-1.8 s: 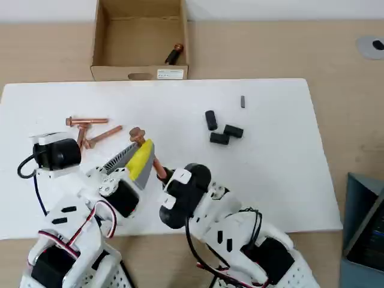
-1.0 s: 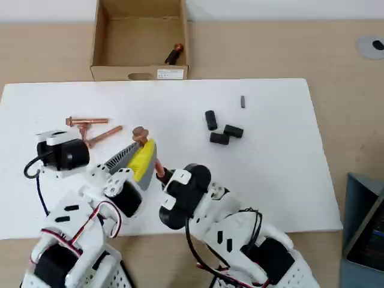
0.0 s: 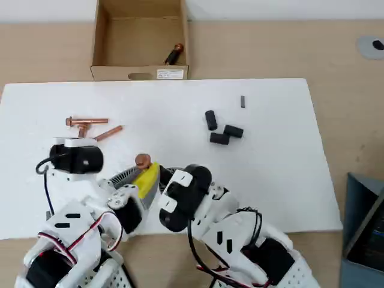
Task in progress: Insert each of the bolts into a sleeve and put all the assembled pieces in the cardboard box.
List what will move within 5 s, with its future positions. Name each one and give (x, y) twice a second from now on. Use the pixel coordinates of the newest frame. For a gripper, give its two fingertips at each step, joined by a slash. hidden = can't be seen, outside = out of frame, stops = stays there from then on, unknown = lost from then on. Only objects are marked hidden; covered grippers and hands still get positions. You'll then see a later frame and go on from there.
copper bolt: (151, 170) (154, 170) (163, 178) (180, 166) hidden hidden hidden hidden hidden hidden (156, 66)
black sleeve: (164, 177) (164, 176) hidden (187, 162) hidden hidden hidden hidden hidden hidden hidden
left gripper: (145, 165)/(158, 163) (149, 166)/(163, 164) (148, 169)/(173, 170) (101, 152)/(111, 152) (89, 159)/(96, 158) (86, 170)/(94, 170) stops
right gripper: (161, 182)/(170, 170) (161, 181)/(170, 169) (161, 182)/(170, 169) (178, 170)/(188, 159) (188, 132)/(199, 123) (195, 87)/(207, 80) (182, 69)/(194, 62) (164, 57)/(175, 50) (154, 59)/(166, 51) (154, 61)/(170, 52) (163, 61)/(181, 50)

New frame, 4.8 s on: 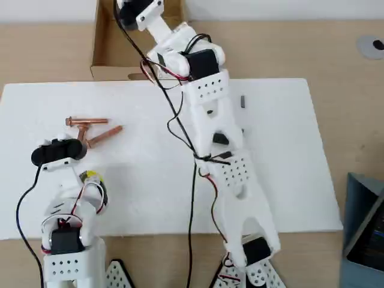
left gripper: (86, 173)/(94, 172) (86, 173)/(94, 172) (86, 173)/(94, 172) (86, 173)/(94, 172) (86, 173)/(94, 172) (86, 173)/(94, 172) (86, 173)/(94, 172) (86, 173)/(94, 172) (86, 173)/(94, 172) (82, 172)/(90, 171) (76, 163)/(85, 163)
right gripper: (155, 62)/(173, 51) (175, 59)/(193, 49) (193, 79)/(211, 73) (199, 110)/(217, 104) (202, 121)/(221, 116) (204, 123)/(222, 117) (206, 123)/(220, 119) (207, 121)/(218, 118) (210, 110)/(222, 107) (234, 123)/(247, 121) (256, 142)/(269, 141)

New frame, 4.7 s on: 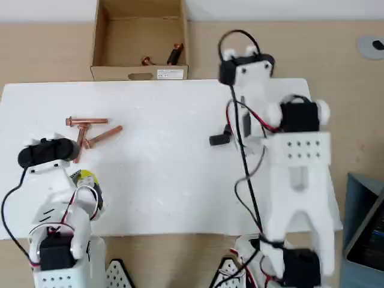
copper bolt: (80, 142) (80, 142) (80, 142) (80, 142) (80, 142) (80, 142) (80, 142) (80, 141) (75, 140) (77, 151) (86, 162)
copper bolt: (103, 137) (103, 137) (103, 137) (103, 137) (103, 137) (103, 137) (103, 137) (103, 137) (110, 146) (118, 152) (122, 154)
left gripper: (79, 171)/(88, 171) (73, 158)/(83, 158) (67, 146)/(78, 146) (66, 138)/(79, 138) (68, 133)/(83, 135) (72, 129)/(86, 131) (74, 130)/(86, 132) (76, 131)/(86, 132) (71, 127)/(82, 128) (71, 136)/(83, 135) (77, 149)/(90, 146)
right gripper: (248, 136)/(262, 134) (261, 146)/(274, 146) (273, 157)/(287, 157) (278, 160)/(292, 161) (278, 159)/(292, 159) (278, 158)/(292, 158) (279, 158)/(292, 158) (279, 158)/(293, 158) (282, 155)/(295, 155) (282, 162)/(295, 162) (267, 168)/(280, 166)

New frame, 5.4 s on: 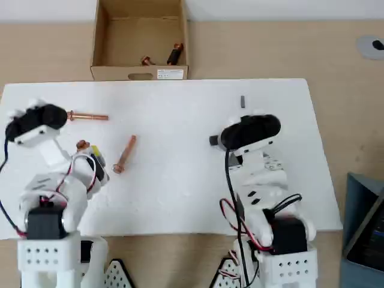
copper bolt: (93, 162) (118, 160) (129, 146) (141, 148) (147, 153) (149, 156) (148, 157) (149, 157) (148, 156) (147, 153) (153, 158)
left gripper: (82, 151)/(94, 146) (106, 152)/(118, 147) (113, 141)/(128, 135) (125, 142)/(139, 136) (132, 146)/(145, 140) (136, 147)/(149, 141) (137, 146)/(148, 141) (137, 146)/(149, 141) (136, 145)/(148, 140) (134, 143)/(146, 137) (140, 149)/(153, 145)
right gripper: (239, 164)/(253, 161) (206, 163)/(218, 157) (179, 174)/(189, 165) (168, 177)/(178, 167) (169, 176)/(178, 166) (168, 178)/(177, 167) (166, 181)/(175, 170) stops

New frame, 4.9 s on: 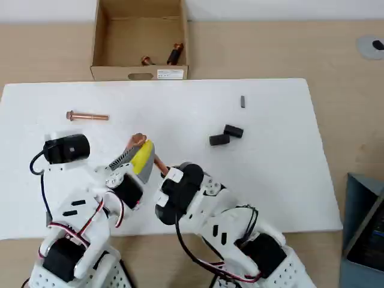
copper bolt: (151, 154) (158, 172) (161, 175) (166, 178) (171, 177) hidden hidden hidden hidden hidden hidden
left gripper: (139, 145)/(151, 140) (148, 167)/(161, 164) (152, 169)/(166, 167) (152, 169)/(170, 170) (137, 161)/(150, 162) (117, 161)/(125, 162) (99, 172)/(108, 172) (89, 179)/(98, 179) stops
right gripper: (166, 181)/(174, 169) (166, 181)/(174, 169) (164, 181)/(173, 170) (165, 181)/(174, 169) (168, 178)/(177, 167) (172, 155)/(182, 145) (177, 119)/(189, 111) (176, 72)/(188, 66) (171, 51)/(183, 45) (168, 58)/(180, 49) (166, 61)/(180, 49)

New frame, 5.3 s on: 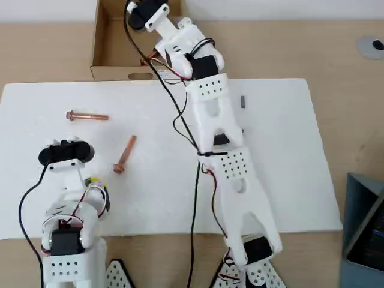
right gripper: (164, 62)/(181, 49) (173, 58)/(190, 46) (186, 63)/(203, 51) (207, 90)/(223, 79) (226, 125)/(239, 113) (231, 138)/(241, 123) (232, 138)/(240, 123) (232, 137)/(238, 123) (232, 136)/(236, 125) (231, 131)/(236, 120) (230, 123)/(235, 112)

